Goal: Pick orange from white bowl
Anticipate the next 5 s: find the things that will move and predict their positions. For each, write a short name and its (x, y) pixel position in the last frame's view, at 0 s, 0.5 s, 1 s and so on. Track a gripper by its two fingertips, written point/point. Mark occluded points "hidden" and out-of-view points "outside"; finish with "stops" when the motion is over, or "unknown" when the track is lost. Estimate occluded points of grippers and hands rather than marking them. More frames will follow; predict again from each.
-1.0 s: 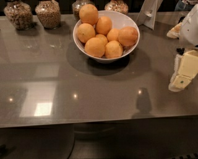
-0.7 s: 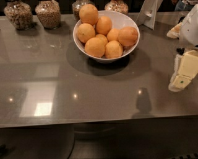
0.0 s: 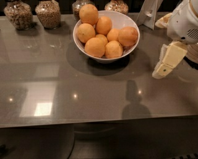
robot gripper: (155, 76)/(156, 24) (142, 63)/(147, 14) (136, 54)/(143, 7) (131, 47)/(140, 3) (128, 39)/(136, 2) (125, 39)/(131, 10) (121, 44)/(126, 20) (121, 46)/(126, 22) (122, 47)/(126, 23) (122, 48)/(125, 26) (123, 47)/(125, 27)

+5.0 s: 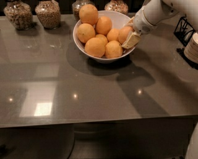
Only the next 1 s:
reddish orange: (128, 35) (128, 34) (129, 31)
robot gripper: (123, 47)/(125, 27) (124, 45)/(126, 24) (124, 43)/(127, 21)

